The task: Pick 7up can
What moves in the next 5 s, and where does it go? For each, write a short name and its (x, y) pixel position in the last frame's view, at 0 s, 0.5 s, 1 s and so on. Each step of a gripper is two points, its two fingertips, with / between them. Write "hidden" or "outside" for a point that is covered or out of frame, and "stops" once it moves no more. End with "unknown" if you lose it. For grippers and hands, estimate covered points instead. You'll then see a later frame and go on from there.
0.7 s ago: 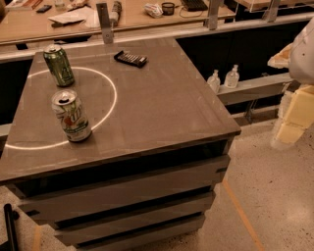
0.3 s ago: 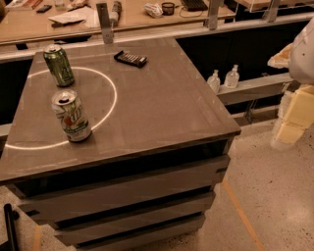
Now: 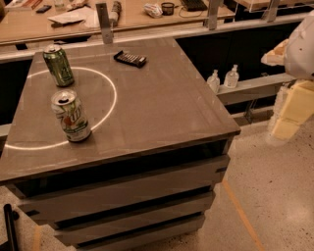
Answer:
robot gripper: (273, 142)/(263, 60) (226, 122)/(211, 45) (189, 115)/(179, 42) (158, 113)/(157, 45) (125, 115)/(133, 54) (95, 117)/(108, 62) (73, 117)/(84, 61) (65, 121)/(70, 65) (64, 126)/(64, 72) (68, 133)/(68, 79) (65, 129)/(67, 89)

